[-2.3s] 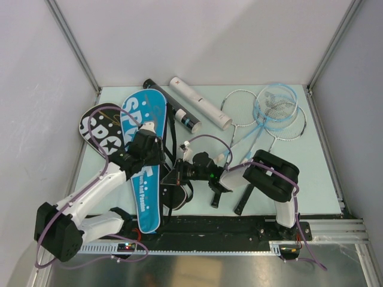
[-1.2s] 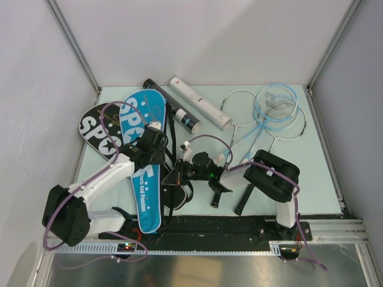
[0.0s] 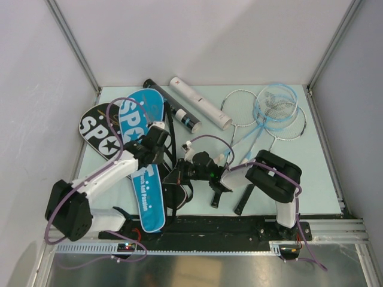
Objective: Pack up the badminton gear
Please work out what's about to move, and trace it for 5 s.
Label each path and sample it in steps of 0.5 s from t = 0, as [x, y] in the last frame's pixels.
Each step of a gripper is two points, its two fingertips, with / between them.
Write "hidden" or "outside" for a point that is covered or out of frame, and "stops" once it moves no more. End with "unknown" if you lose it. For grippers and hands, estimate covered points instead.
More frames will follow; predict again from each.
robot's left gripper: [157, 158]/[157, 158] [152, 154]/[153, 154] [157, 156]/[157, 156] [154, 155]/[165, 156] [156, 156]/[165, 157] [156, 155]/[162, 156] [160, 157]/[160, 157] [154, 150]/[154, 150] [153, 152]/[153, 152] [155, 153]/[155, 153] [156, 153]/[156, 153]

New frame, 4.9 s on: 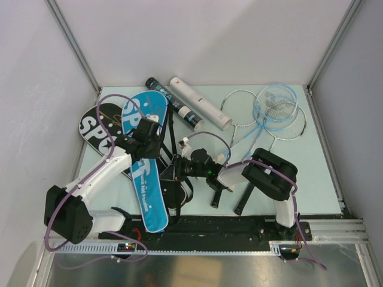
robot's right gripper: [158, 177]/[160, 177] [164, 168]/[169, 168] [161, 168]/[165, 169] [158, 169]/[161, 170] [157, 170]/[158, 171] [163, 173]/[163, 173] [169, 156]/[171, 158] [163, 152]/[165, 154] [159, 151]/[159, 151] [159, 152]/[160, 153] [157, 165]/[158, 166]

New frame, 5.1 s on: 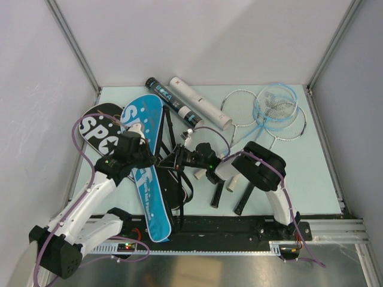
robot's left gripper: [154, 158]/[154, 158] [154, 158]/[154, 158] [154, 158]/[154, 158] [148, 156]/[148, 156] [147, 153]/[147, 153] [151, 155]/[151, 155] [153, 156]/[153, 156] [152, 155]/[152, 155] [150, 154]/[150, 154] stops
robot's right gripper: [157, 165]/[158, 166] [155, 167]/[156, 168] [157, 168]/[157, 168] [170, 173]/[170, 173] [180, 156]/[189, 158] [239, 148]/[248, 153] [252, 149]/[260, 155] [250, 148]/[256, 153] [248, 144]/[253, 149] [251, 147]/[252, 148] [254, 145]/[254, 145]

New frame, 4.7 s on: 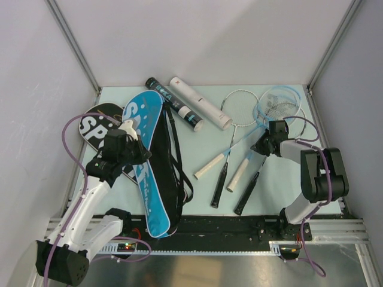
blue badminton racket: [263, 133] [260, 124] [231, 138] [201, 167] [196, 177] [185, 172] [173, 165] [160, 159] [157, 157] hidden hidden
robot's left gripper: [150, 153]/[150, 153] [150, 152]/[150, 152] [148, 152]/[148, 152] [148, 152]/[148, 152] [149, 152]/[149, 152] [155, 154]/[155, 154] [159, 156]/[159, 156] [160, 158]/[160, 158] [160, 156]/[160, 156] [160, 156]/[160, 156] [161, 160]/[161, 160]
robot's right gripper: [253, 148]/[253, 148] [256, 142]/[256, 142] [230, 164]/[230, 164] [213, 197]/[213, 197] [208, 206]/[208, 206] [192, 196]/[192, 196] [169, 179]/[169, 179] [166, 174]/[166, 174] [160, 167]/[160, 167] [158, 168]/[158, 168] [162, 163]/[171, 164]

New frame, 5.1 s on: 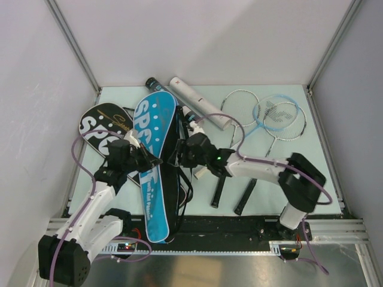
blue badminton racket: [251, 133] [251, 133] [251, 133] [251, 133] [251, 132] [262, 124] [243, 131] [211, 171] [206, 187] [184, 181] [169, 162]
robot's right gripper: [170, 160]/[179, 161] [223, 153]/[231, 158] [241, 146]/[247, 152] [237, 142]/[241, 148] [238, 142]/[238, 142] [248, 138]/[248, 138] [238, 151]/[238, 151] [215, 193]/[215, 193] [210, 208]/[210, 208] [189, 197]/[189, 197] [171, 171]/[171, 171]

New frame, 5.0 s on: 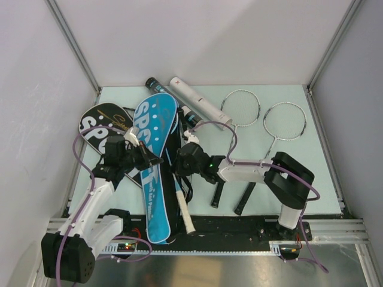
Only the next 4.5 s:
blue racket bag: [158, 161] [160, 160] [163, 158] [160, 160] [158, 161] [158, 161] [160, 161] [184, 143] [166, 116] [159, 119]
robot's left gripper: [162, 160]/[162, 160] [162, 159]/[162, 159] [162, 157]/[162, 157] [162, 160]/[164, 158] [155, 161]/[162, 156] [153, 165]/[161, 160] [147, 153]/[156, 146] [113, 113]/[125, 104] [99, 112]/[109, 99] [75, 112]/[81, 92]
robot's right gripper: [171, 170]/[171, 170] [165, 163]/[165, 163] [162, 163]/[162, 163] [166, 158]/[176, 160] [170, 154]/[184, 157] [168, 159]/[180, 162] [172, 160]/[172, 160] [180, 143]/[181, 143] [186, 124]/[187, 124] [182, 115]/[182, 115]

